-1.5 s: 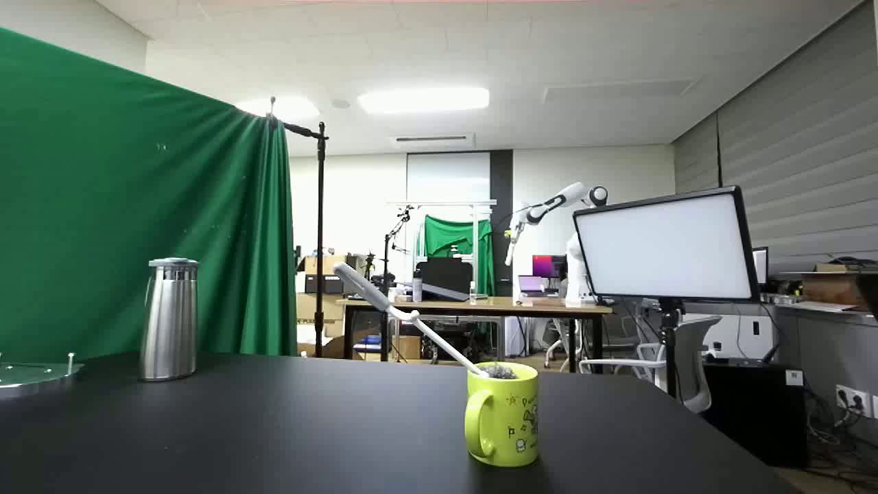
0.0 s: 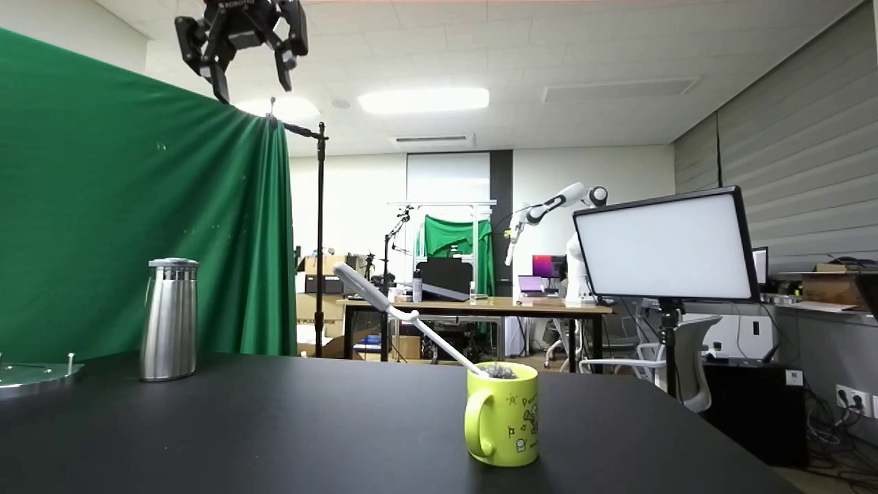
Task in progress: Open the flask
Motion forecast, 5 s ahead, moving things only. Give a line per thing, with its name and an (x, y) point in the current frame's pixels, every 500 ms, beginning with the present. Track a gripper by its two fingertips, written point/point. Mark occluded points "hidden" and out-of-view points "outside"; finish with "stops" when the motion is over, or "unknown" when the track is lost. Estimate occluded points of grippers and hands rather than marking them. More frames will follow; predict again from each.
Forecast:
gripper: (285, 91)/(226, 102) (268, 137)/(253, 139) (267, 138)/(258, 140) (263, 142)/(261, 143) (233, 171)/(233, 171) (194, 191)/(194, 191) (196, 192)/(196, 192) (191, 210)/(190, 210) (168, 243)/(168, 243) (172, 251)/(172, 251) (176, 258)/(176, 258)

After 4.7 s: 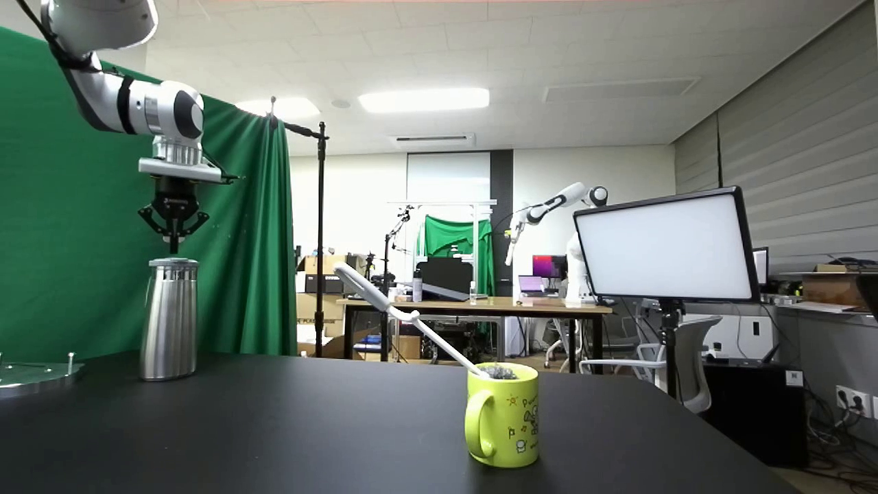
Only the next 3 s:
gripper: (175, 253)/(175, 253) (177, 258)/(177, 258) (179, 259)/(179, 259) (179, 259)/(178, 259) (182, 243)/(182, 243) (191, 211)/(187, 211) (207, 195)/(176, 192)

